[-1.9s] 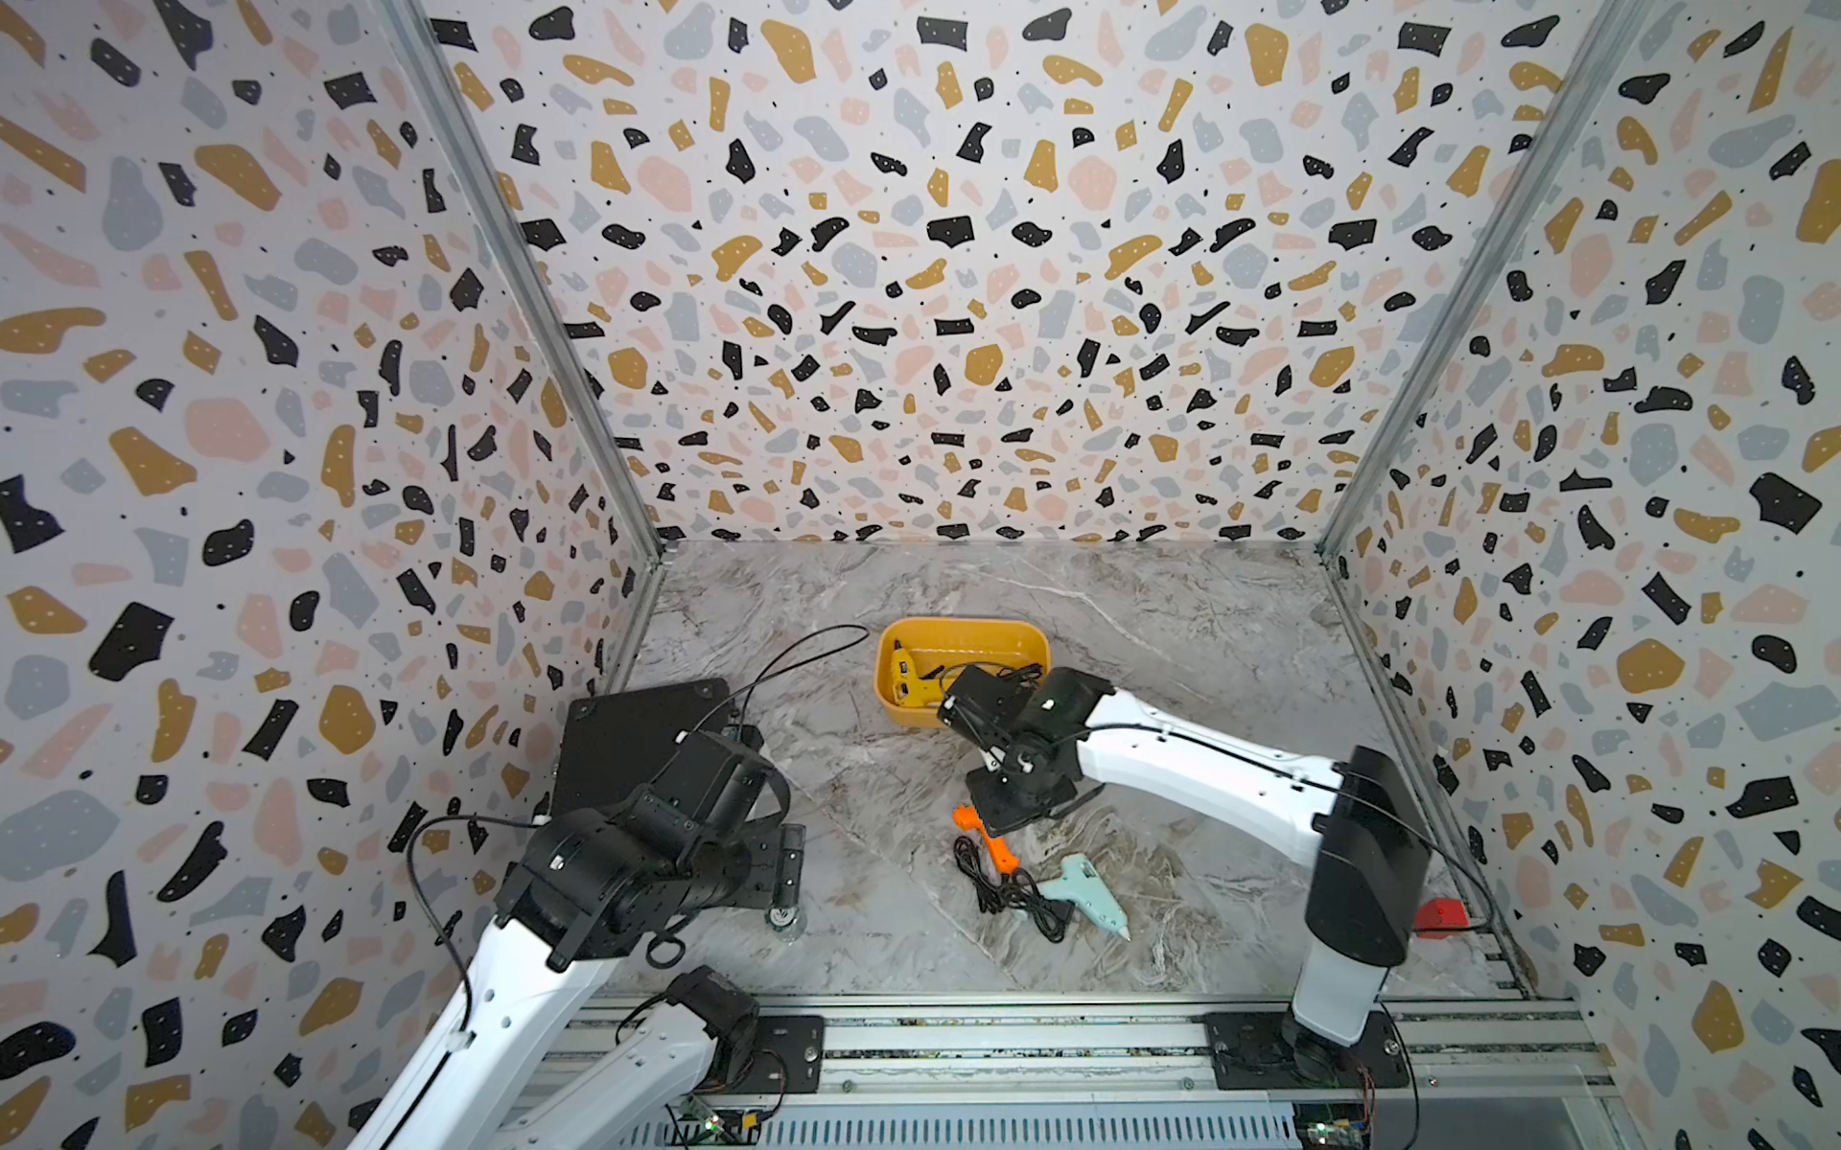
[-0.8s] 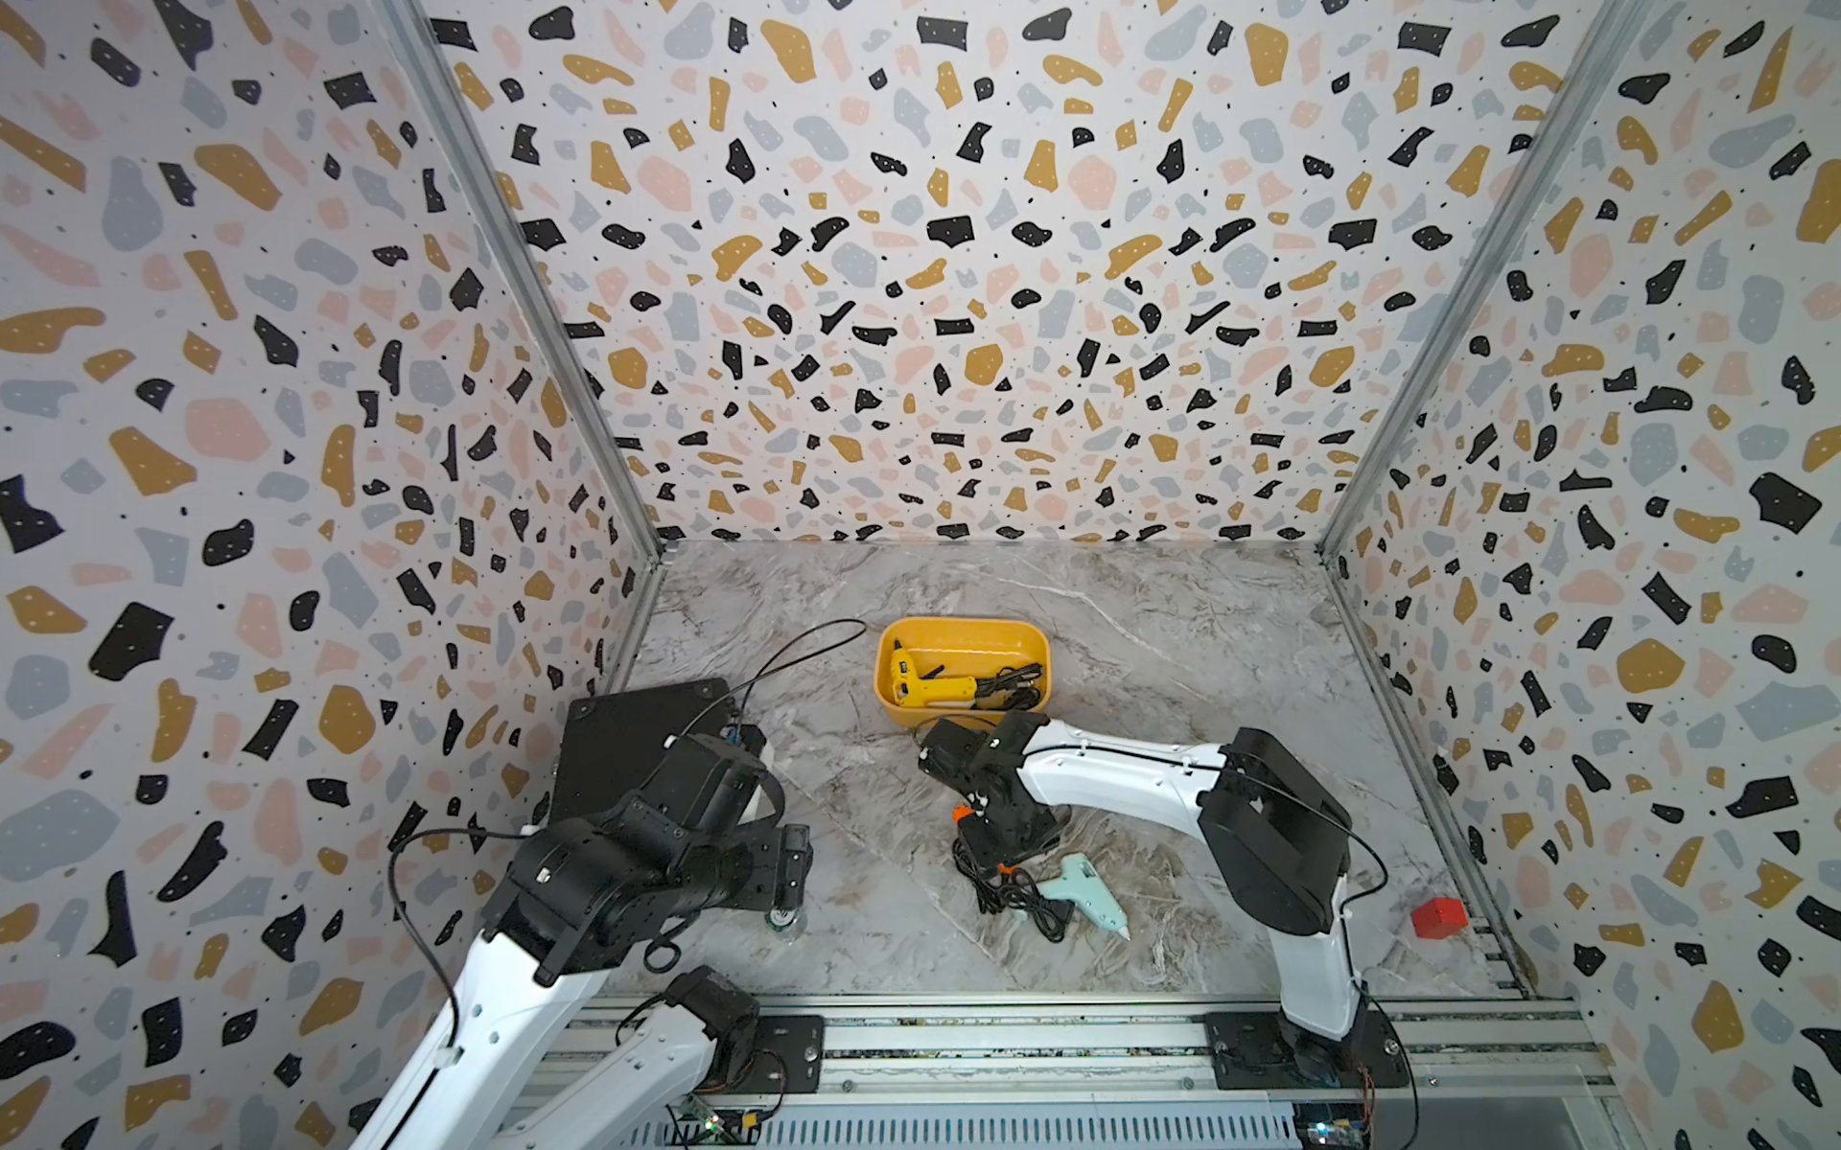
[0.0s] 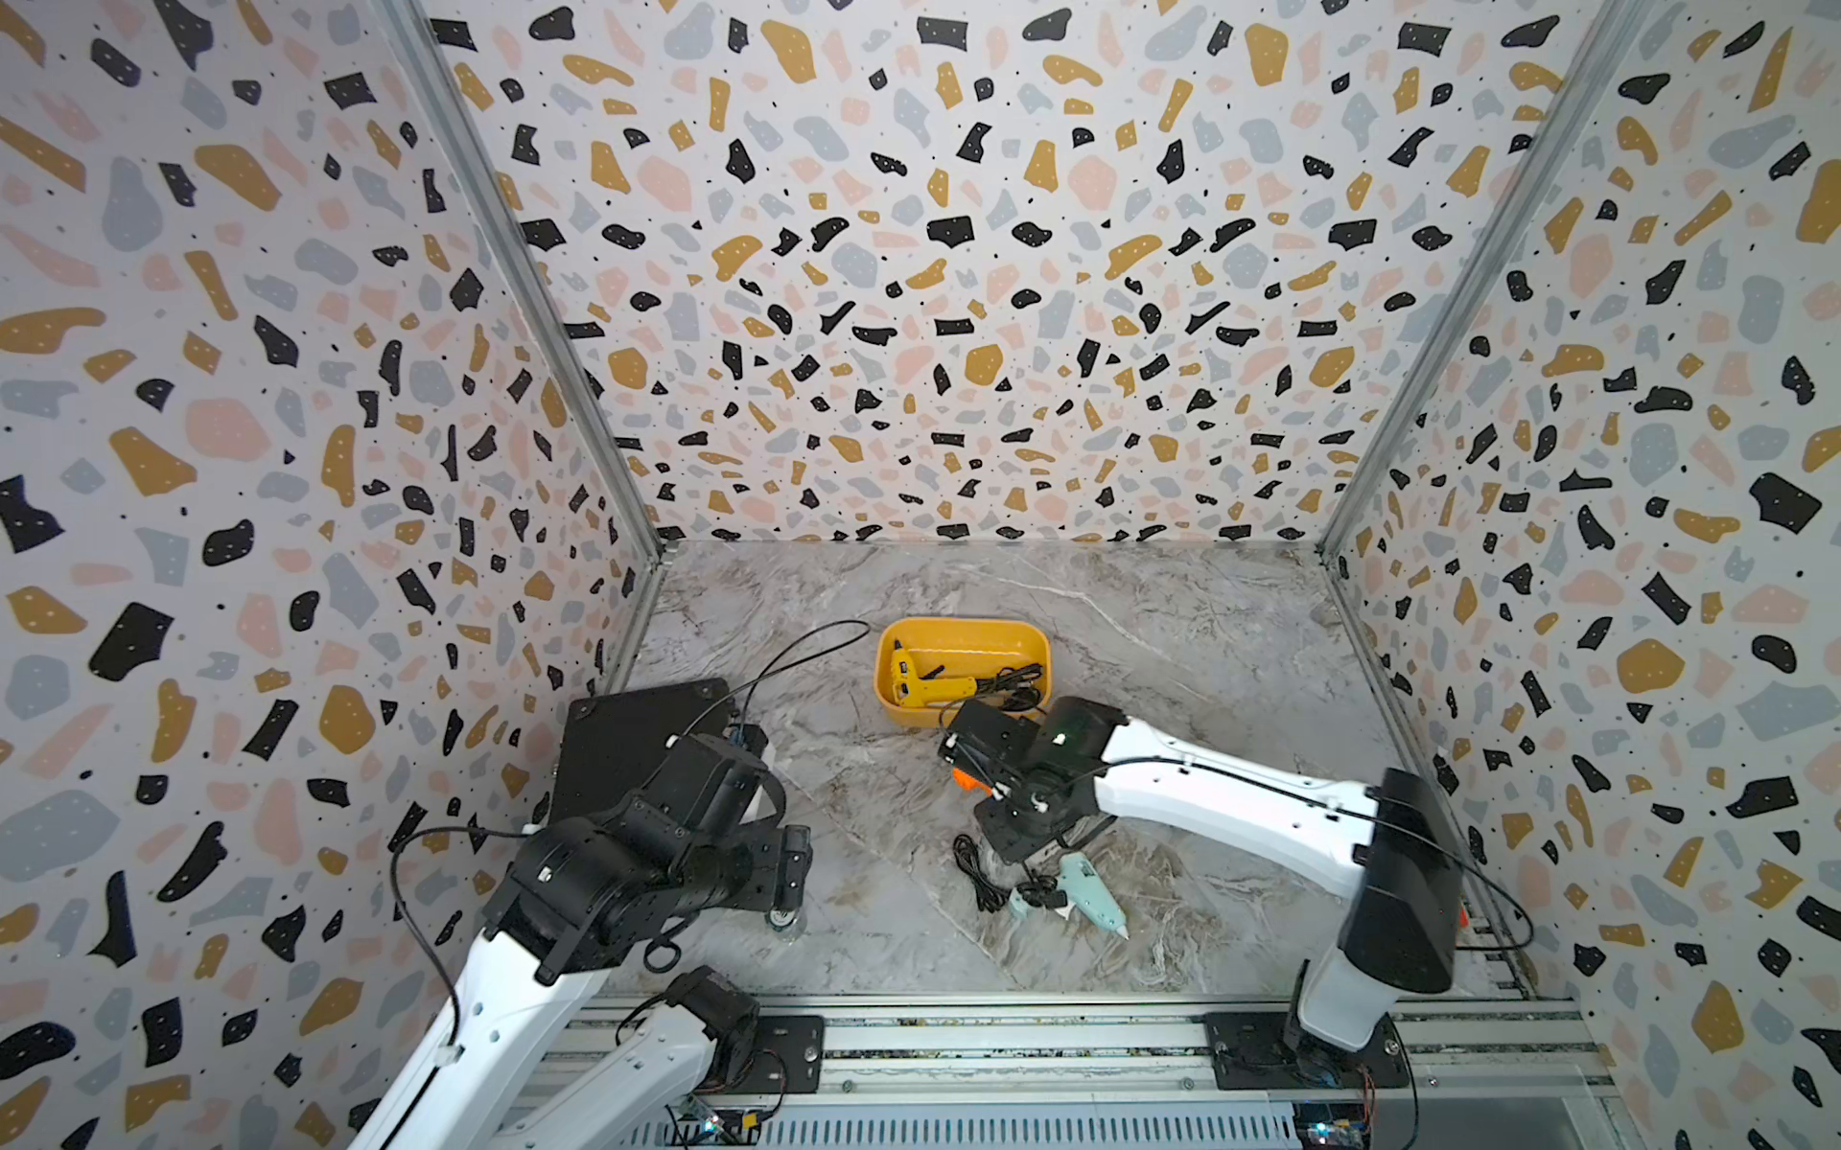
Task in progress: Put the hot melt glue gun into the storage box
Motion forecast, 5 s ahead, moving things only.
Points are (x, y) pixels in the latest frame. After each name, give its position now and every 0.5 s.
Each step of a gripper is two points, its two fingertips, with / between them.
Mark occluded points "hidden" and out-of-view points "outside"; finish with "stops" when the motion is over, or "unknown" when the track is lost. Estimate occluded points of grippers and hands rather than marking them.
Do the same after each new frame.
orange glue gun: (984, 793) (987, 811) (938, 848) (938, 845) (930, 856) (916, 842) (941, 743) (958, 609) (960, 587) (948, 643) (944, 650)
left gripper: (805, 837)/(802, 903) (889, 834)/(872, 862) (923, 845)/(909, 865) (920, 851)/(906, 871) (913, 849)/(900, 870) (909, 816)/(900, 838) (939, 715)/(930, 736) (955, 586)/(944, 607) (958, 569)/(946, 589) (945, 621)/(931, 639) (941, 632)/(926, 650)
right gripper: (978, 811)/(1001, 796) (987, 822)/(1004, 805) (952, 880)/(967, 860) (955, 880)/(969, 860) (957, 895)/(971, 875) (964, 904)/(979, 881) (1061, 897)/(1080, 863) (1131, 888)/(1156, 860) (1161, 876)/(1187, 849) stops

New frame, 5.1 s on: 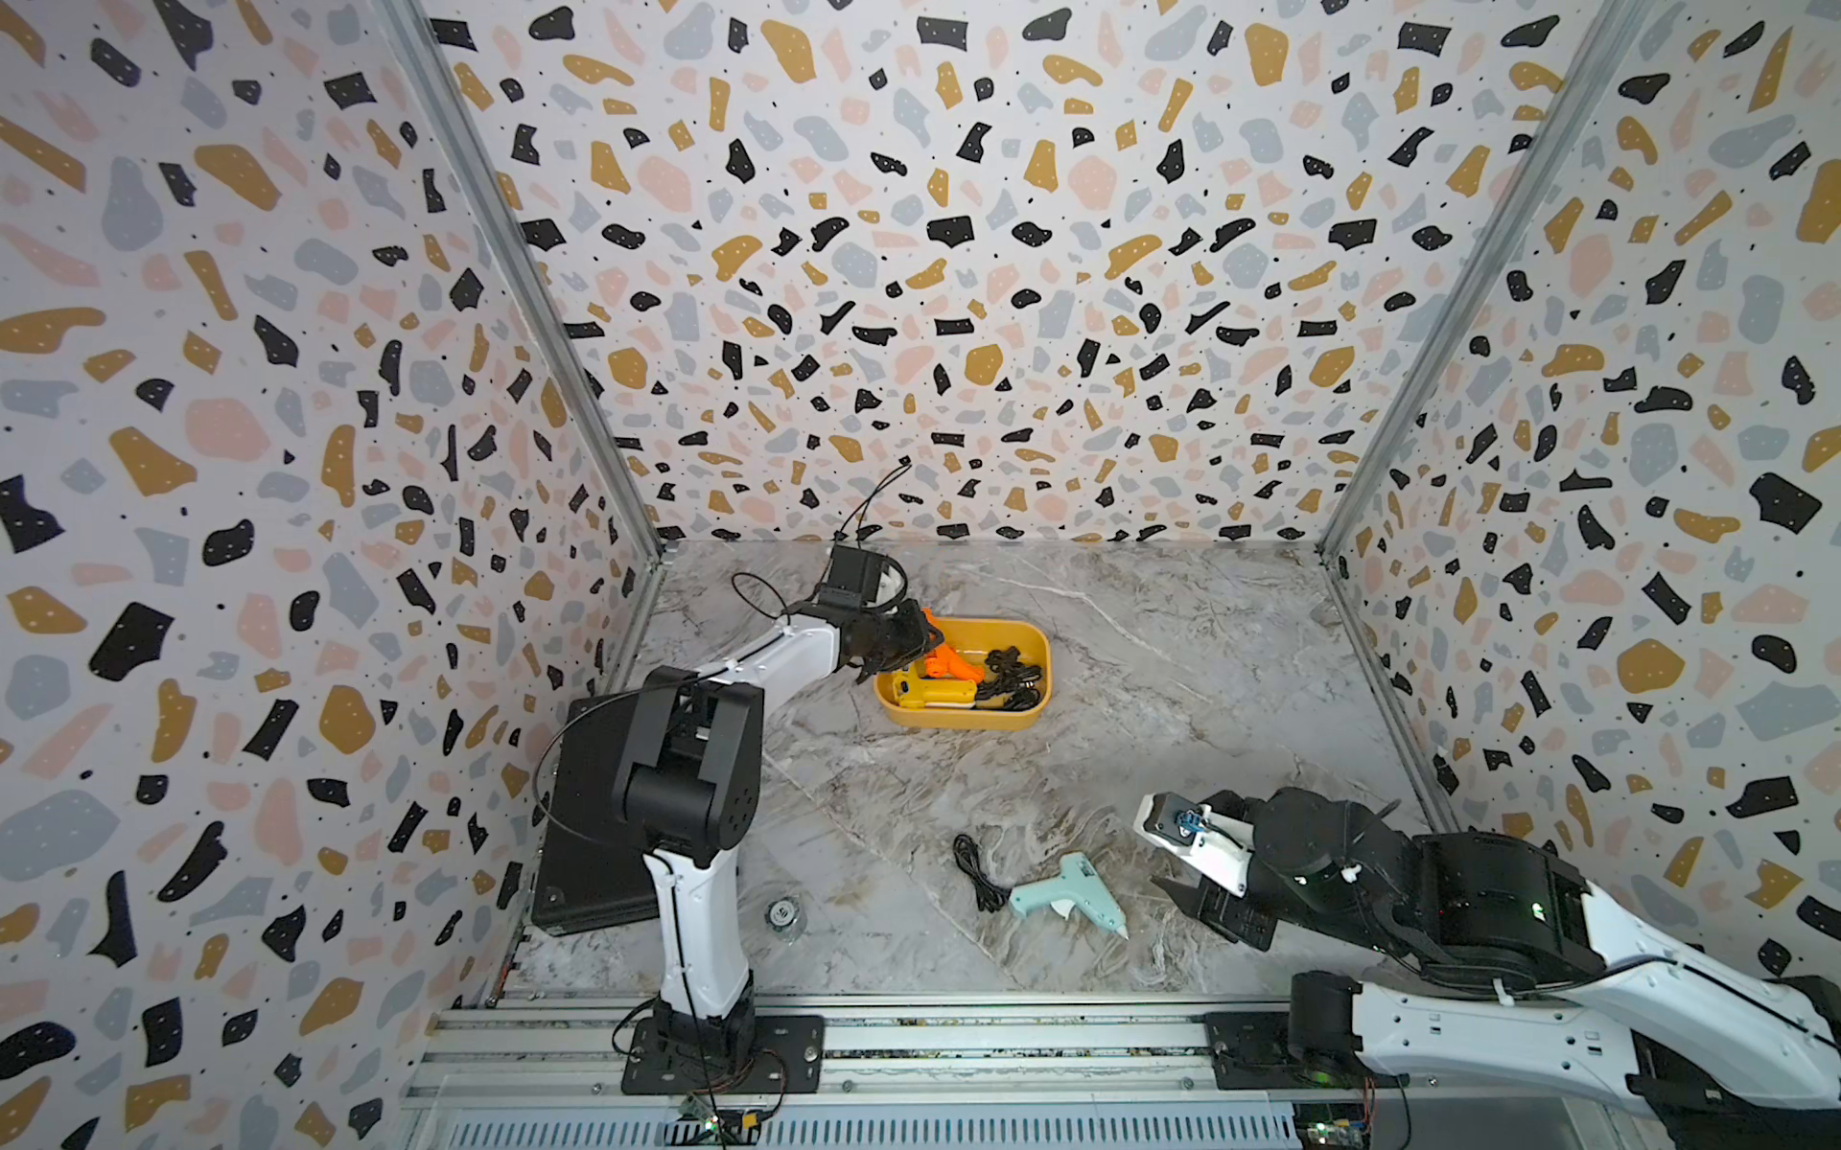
orange glue gun: (944, 650) (951, 676) (957, 702) (949, 714) (943, 709) stops
yellow storage box: (964, 670) (967, 690) (971, 708) stops
yellow glue gun: (929, 684) (934, 706) (939, 726) stops
left gripper: (941, 632)/(926, 650) (948, 656)/(931, 676) (955, 681)/(932, 704) (952, 698)/(916, 722) (941, 687)/(899, 714) (863, 719)/(847, 749) (824, 805)/(816, 843) (796, 863)/(790, 922) (789, 847)/(786, 917) stops
right gripper: (1154, 880)/(1179, 851) (1154, 883)/(1179, 854) (1154, 885)/(1179, 857) (1154, 885)/(1179, 857) (1146, 889)/(1173, 861) (1090, 913)/(1123, 891) (1047, 903)/(1086, 926) (1005, 892)/(1037, 910) (998, 917)/(1052, 940) (1011, 931)/(1064, 936) (1003, 927)/(1049, 927)

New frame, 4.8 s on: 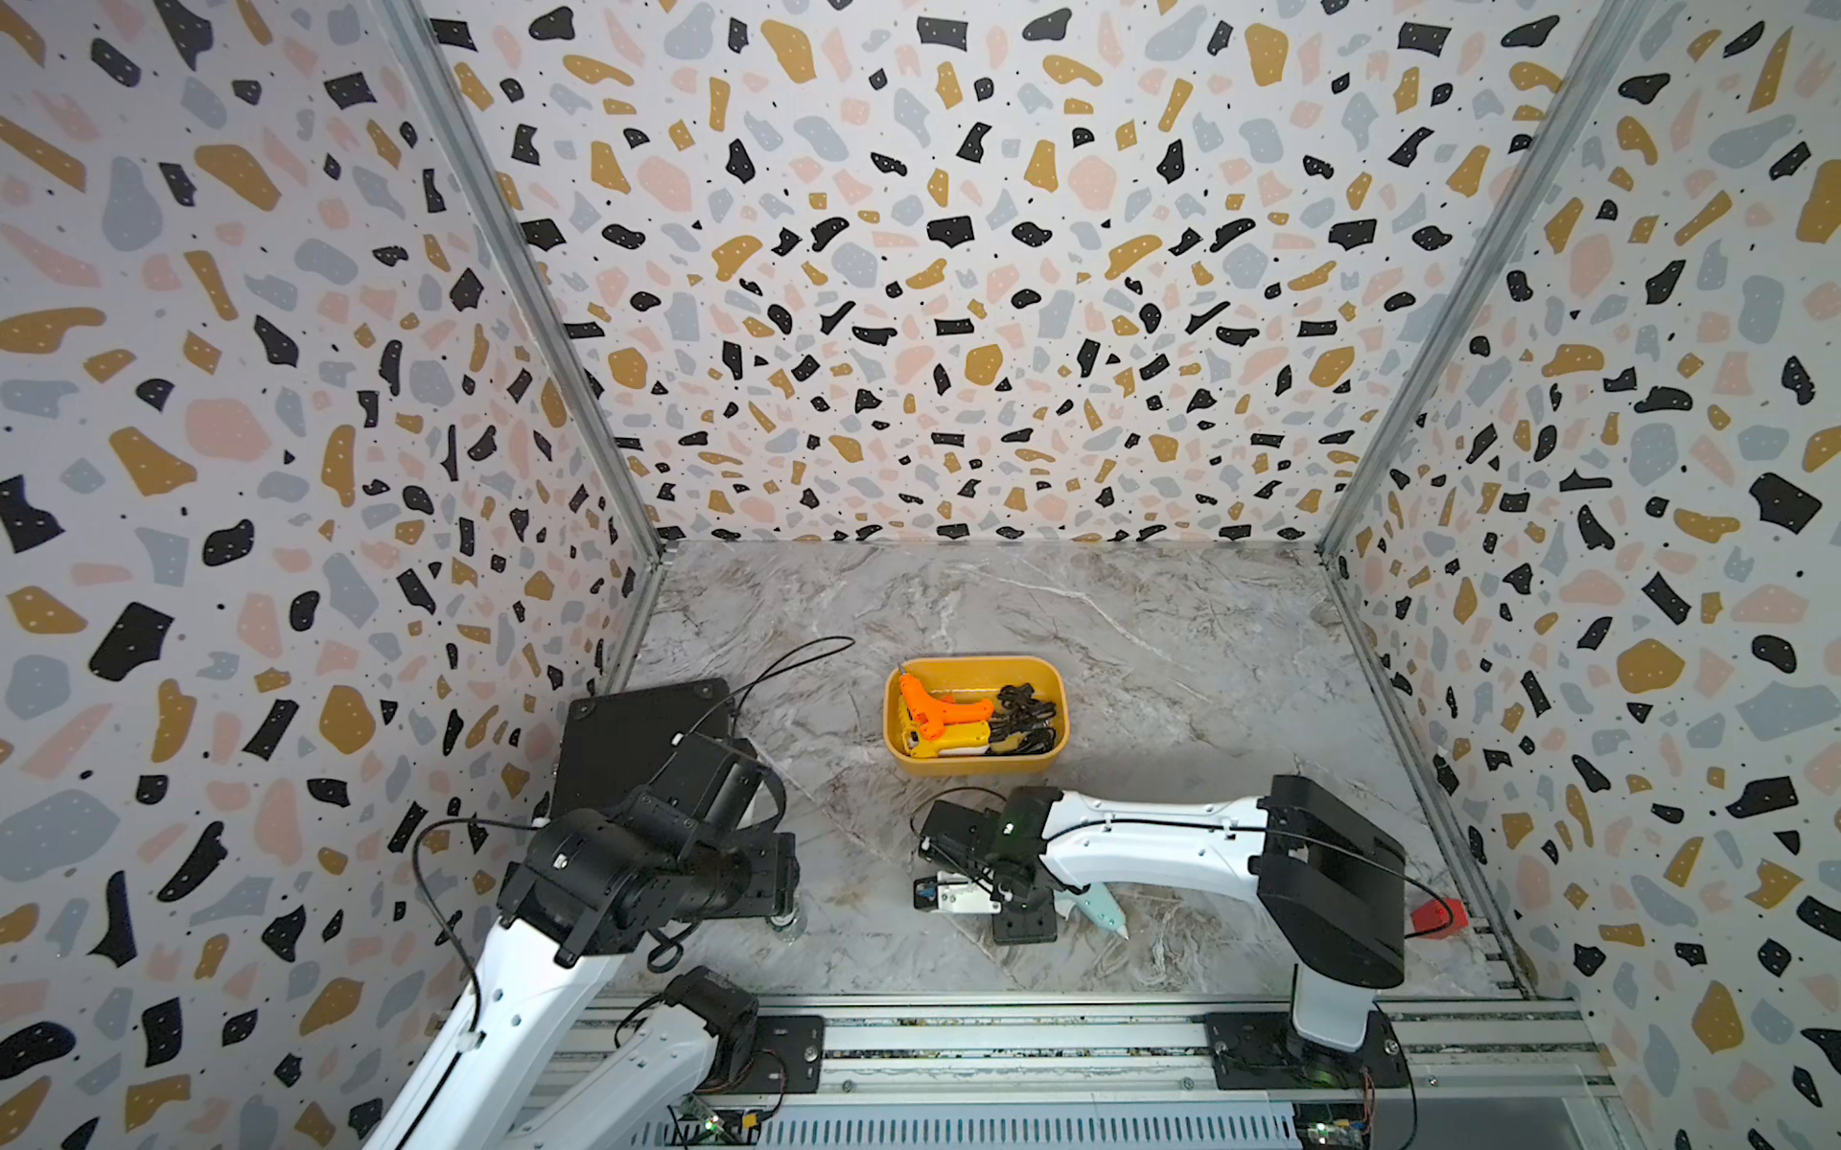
mint green glue gun: (1073, 894) (1073, 902) (1060, 883) (1022, 825) (983, 776) (963, 752) (957, 741) (963, 744) stops
left gripper: (794, 842)/(791, 911) (790, 840)/(787, 909) (802, 827)/(795, 891) (872, 793)/(860, 829) (914, 791)/(900, 815) (910, 800)/(897, 823) (889, 802)/(877, 825) (873, 788)/(861, 818) (887, 768)/(871, 804) (929, 742)/(914, 779) (941, 740)/(924, 773)
right gripper: (1001, 929)/(1050, 929) (1007, 923)/(1046, 923) (1004, 884)/(1037, 883) (992, 791)/(1013, 782) (973, 722)/(990, 712) (960, 693)/(978, 685) (954, 678)/(974, 672) (975, 689)/(998, 701) (1002, 707)/(1028, 739) (995, 714)/(1019, 743) (985, 712)/(1010, 741)

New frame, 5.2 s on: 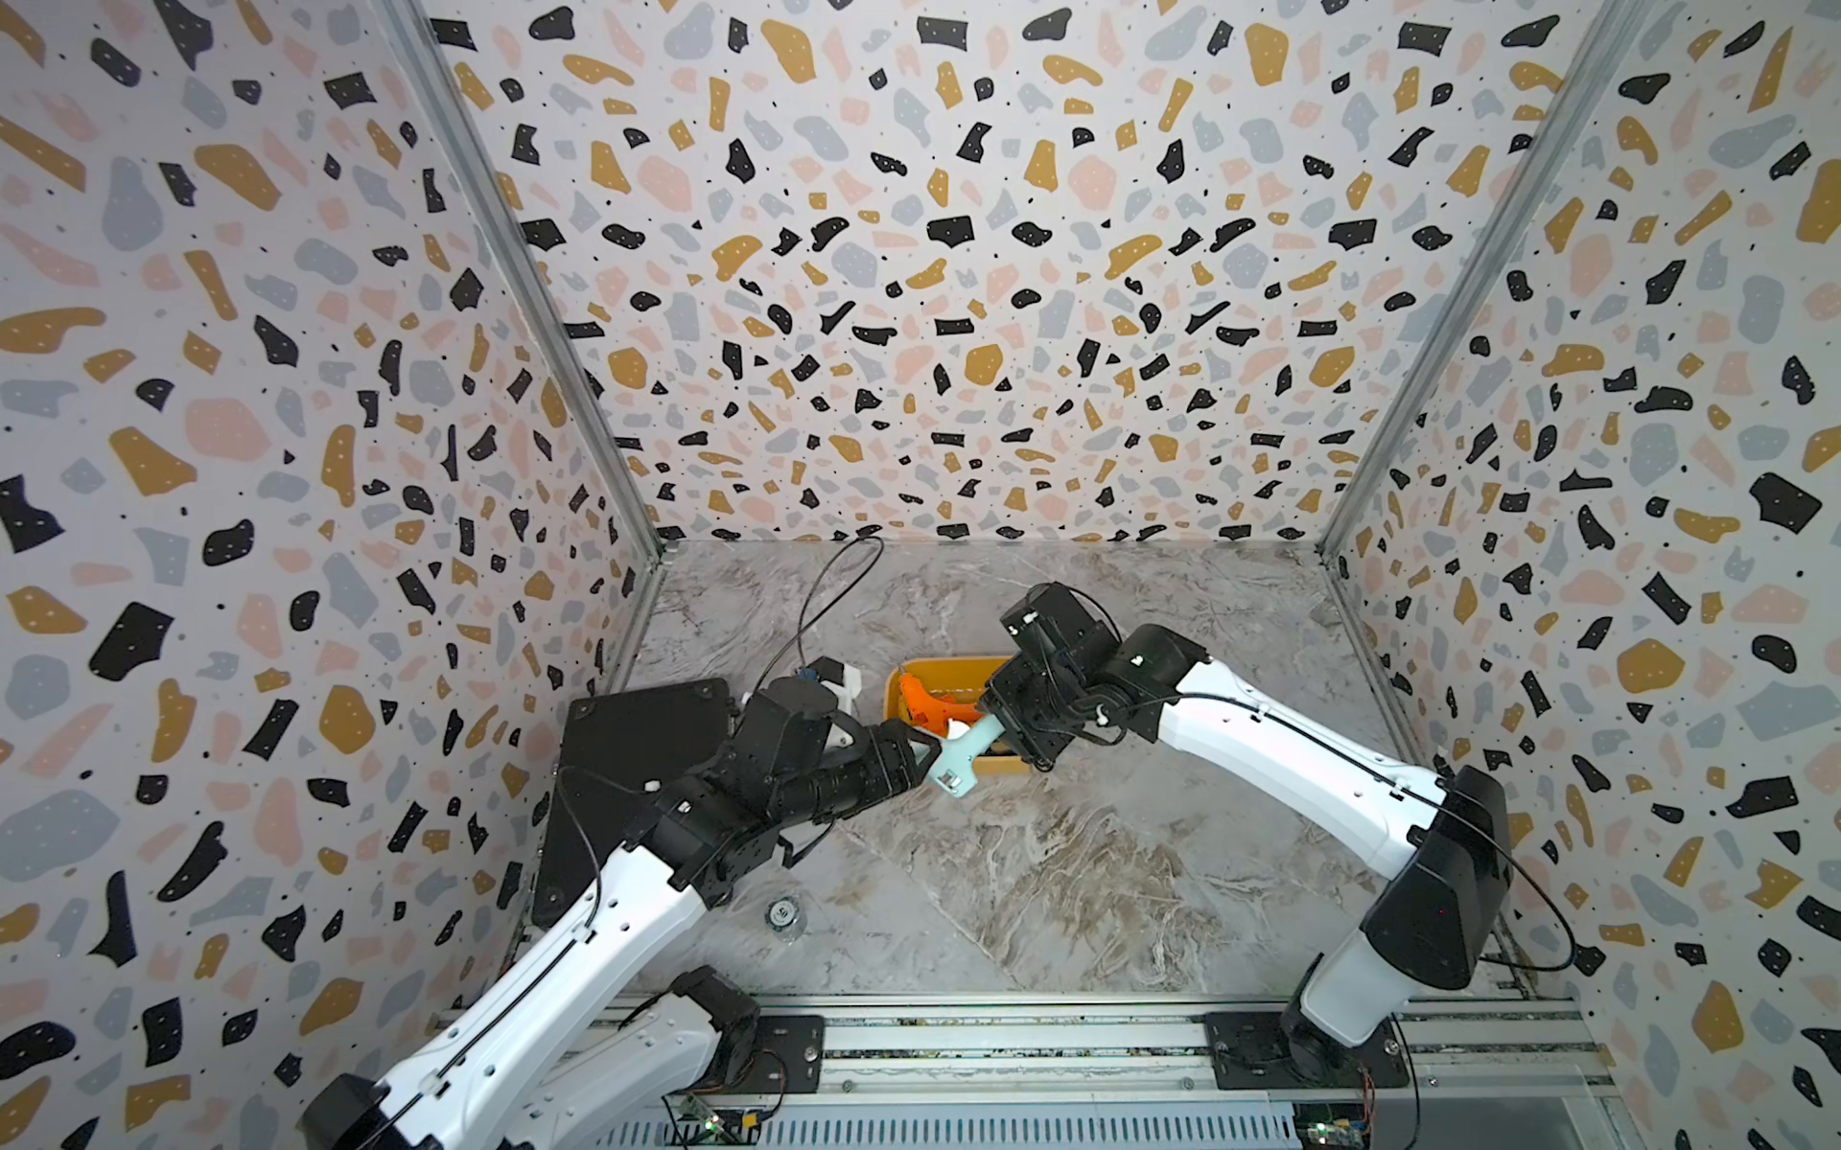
mint green glue gun: (964, 753) (956, 753) (953, 751) (948, 730) (975, 676) (990, 684) (987, 687) (980, 692) (976, 700) stops
left gripper: (944, 742)/(926, 773) (941, 745)/(926, 773) (940, 739)/(925, 768) (940, 708)/(927, 735) (969, 647)/(952, 664) (984, 655)/(964, 673) (981, 658)/(961, 676) (974, 666)/(953, 681) (965, 676)/(943, 693) (962, 685)/(923, 701) (948, 672)/(908, 692)
right gripper: (981, 710)/(1007, 739) (972, 710)/(998, 739) (978, 709)/(1004, 742) (1021, 714)/(1042, 753) (1131, 739)/(1133, 762) (1145, 739)/(1151, 765) stops

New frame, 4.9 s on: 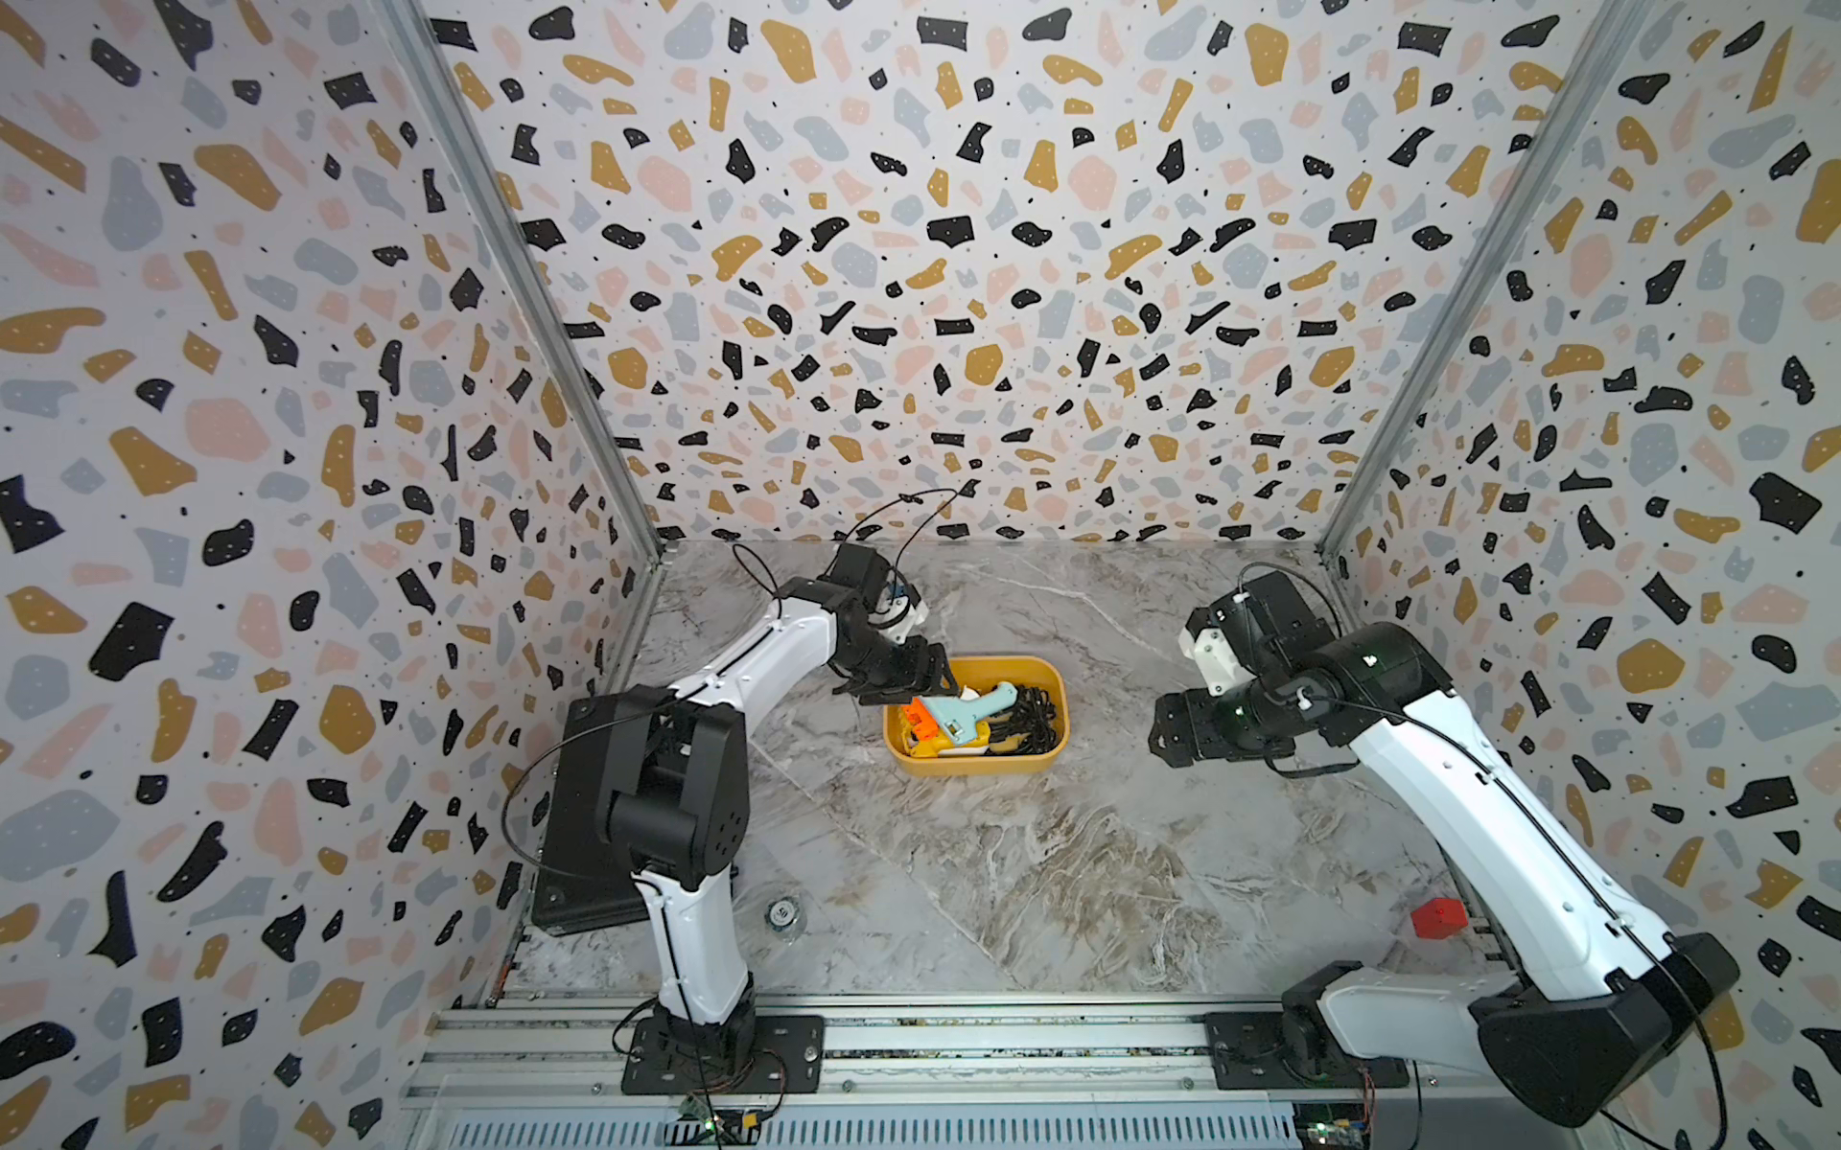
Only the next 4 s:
left gripper: (958, 687)/(909, 701) (906, 609)/(903, 655) (805, 698)/(810, 747) (772, 737)/(784, 785) (762, 736)/(779, 785) (797, 713)/(802, 762) stops
right gripper: (1151, 730)/(1156, 756) (1162, 727)/(1168, 756) (1215, 770)/(1252, 770) (1200, 761)/(1298, 753) (1208, 733)/(1297, 730) stops

